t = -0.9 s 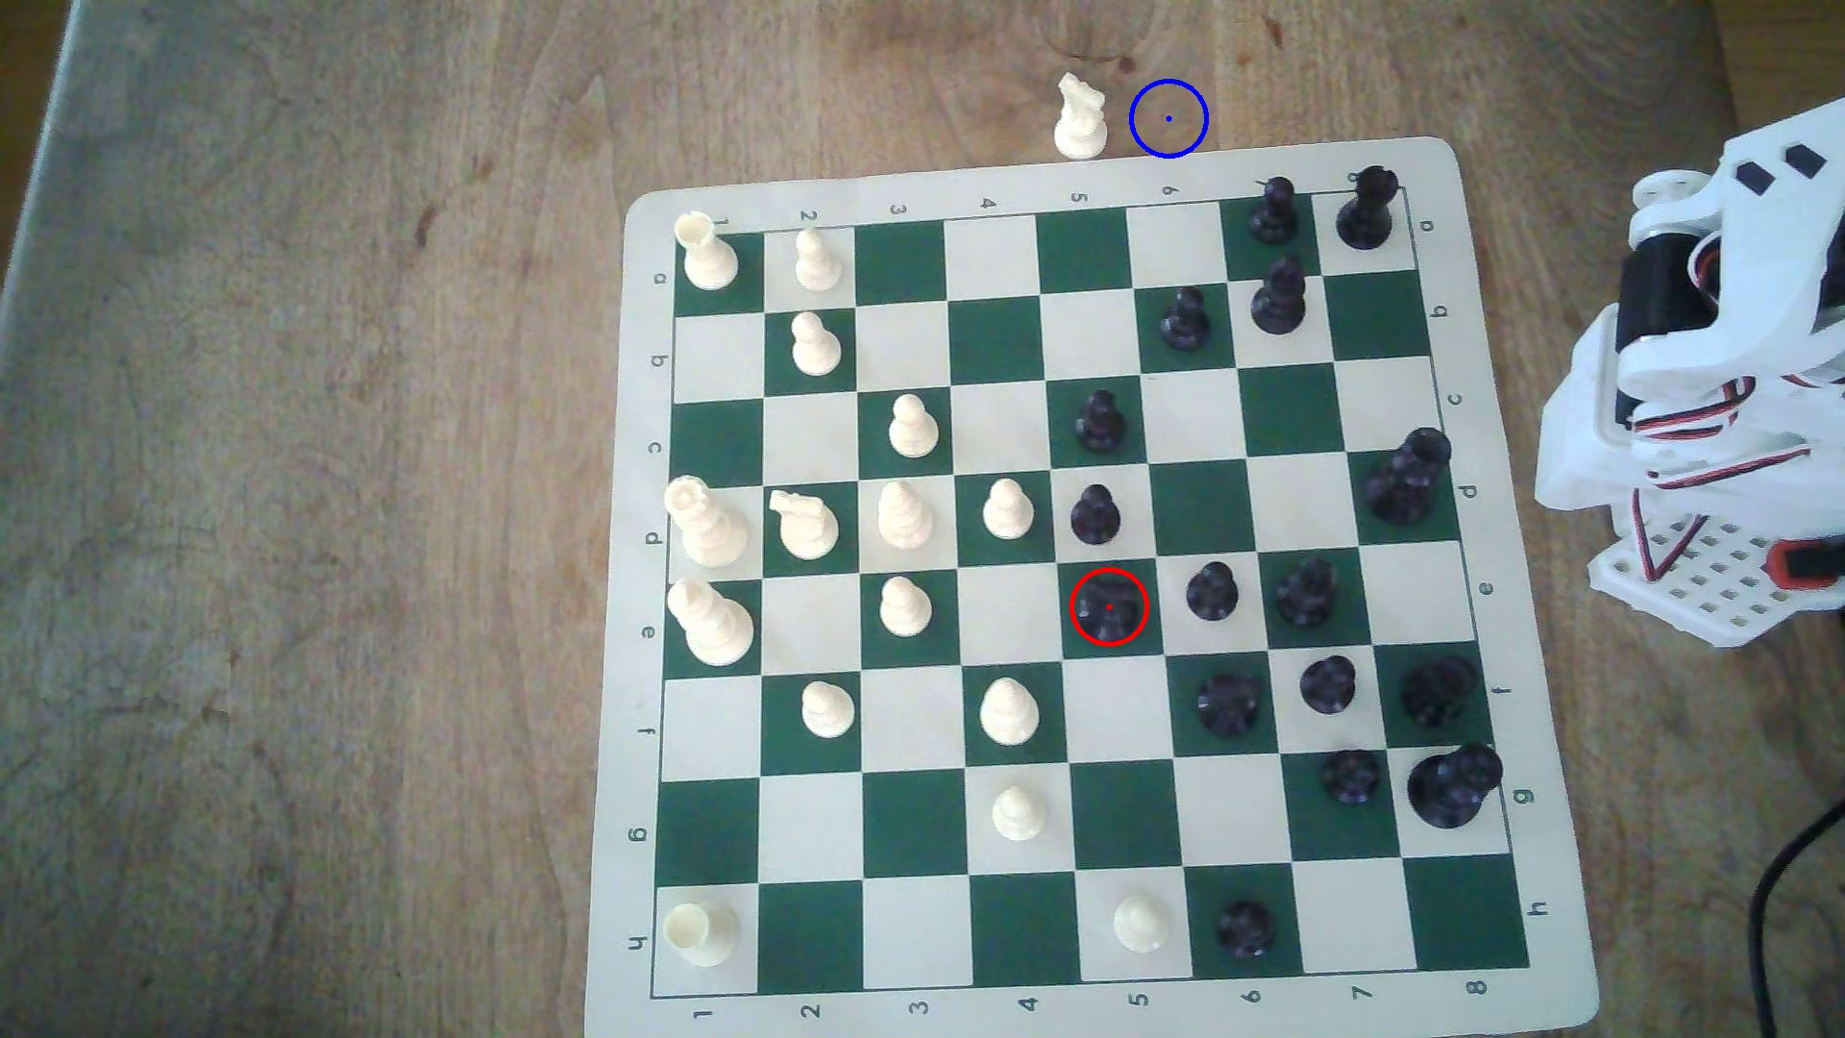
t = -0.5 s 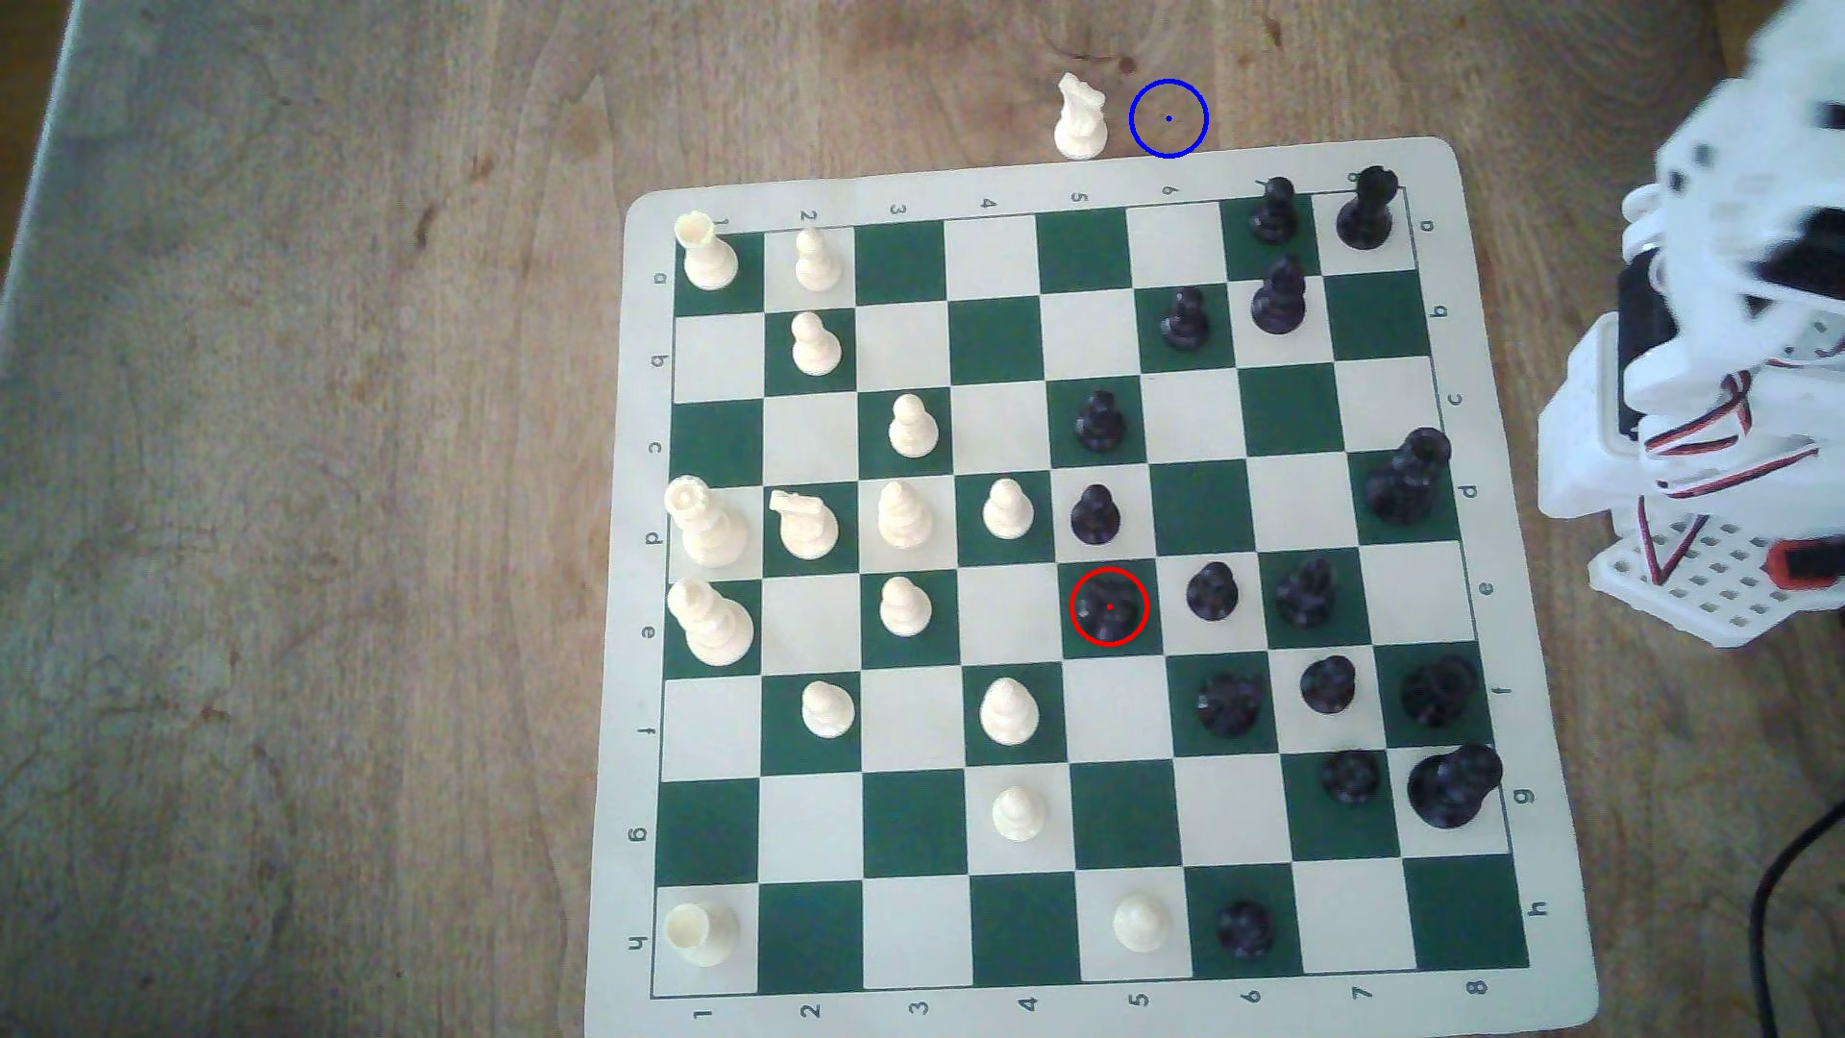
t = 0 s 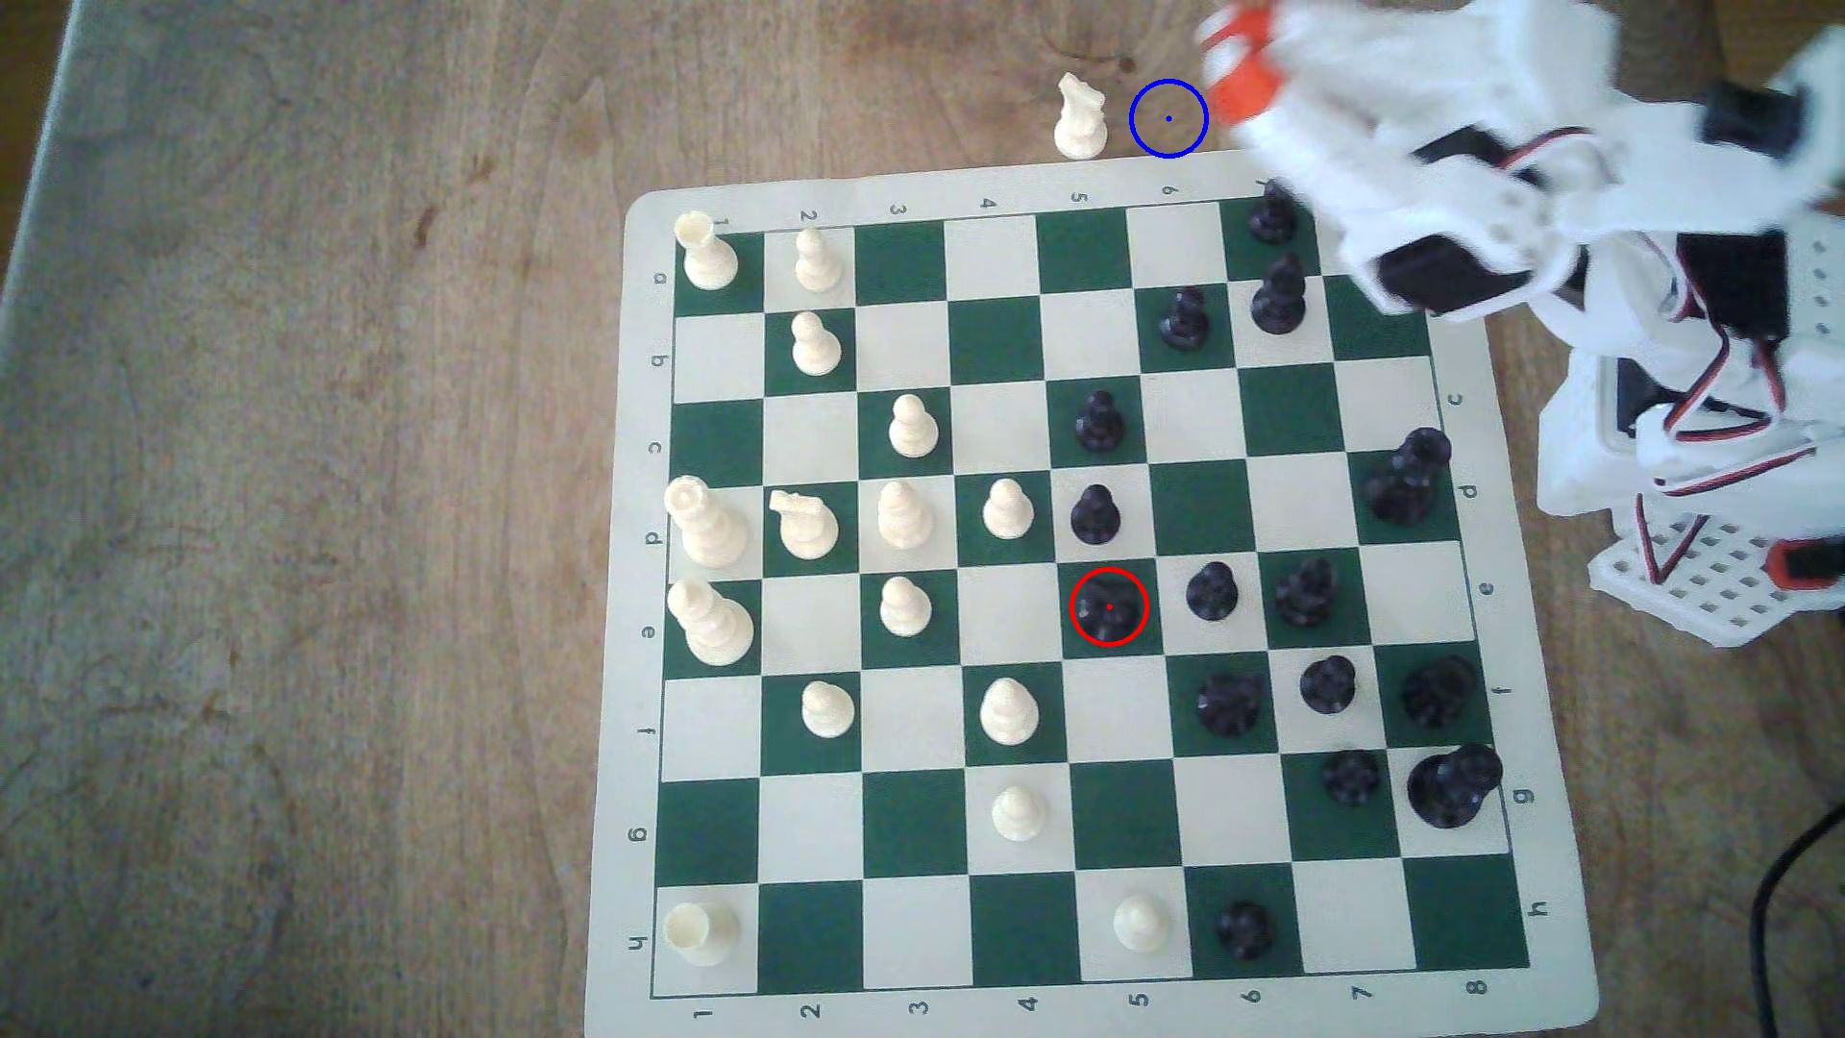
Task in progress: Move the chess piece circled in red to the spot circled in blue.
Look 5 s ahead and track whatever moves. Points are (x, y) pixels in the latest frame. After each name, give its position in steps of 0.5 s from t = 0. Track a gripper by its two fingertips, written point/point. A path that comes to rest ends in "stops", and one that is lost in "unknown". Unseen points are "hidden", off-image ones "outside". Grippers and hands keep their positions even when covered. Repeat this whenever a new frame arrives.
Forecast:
black chess piece: (1110, 605) (1110, 605) (1110, 605) (1110, 605) (1110, 605) (1110, 605) (1110, 605) (1068, 569) (1094, 282) (1182, 75) (1196, 115)
gripper: (1198, 43)/(1198, 44) (1144, 311)/(1144, 313) (1110, 466)/(1113, 502) (1106, 521)/(1105, 560) (1112, 579)/(1114, 620) (1111, 588)/(1114, 628) (1087, 594)/(1089, 617) (1070, 590)/(1070, 599) (1067, 206)/(1065, 215) (1187, 42)/(1183, 49) (1187, 80)/(1184, 87)

